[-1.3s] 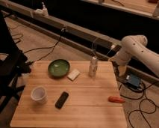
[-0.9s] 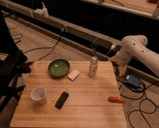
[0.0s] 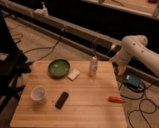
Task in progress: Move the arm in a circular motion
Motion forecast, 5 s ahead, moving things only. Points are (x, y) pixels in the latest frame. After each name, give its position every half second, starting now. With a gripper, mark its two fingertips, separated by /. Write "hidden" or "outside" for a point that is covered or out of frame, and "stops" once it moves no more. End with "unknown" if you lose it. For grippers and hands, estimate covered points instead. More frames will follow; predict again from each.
robot's right gripper: (119, 75)/(111, 64) (115, 68)/(113, 65) (101, 73)/(100, 72) (99, 86)/(98, 85) (112, 80)/(111, 79) (105, 71)/(104, 70) (93, 75)/(92, 75) (95, 91)/(94, 91) (110, 85)/(109, 85) (107, 71)/(106, 71) (92, 74)/(91, 73)

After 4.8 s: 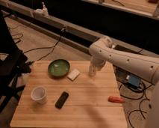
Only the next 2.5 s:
robot's right gripper: (97, 71)/(97, 70) (89, 84)/(88, 83) (103, 90)/(102, 89) (112, 78)/(111, 77) (100, 72)/(99, 72) (93, 84)/(91, 83)

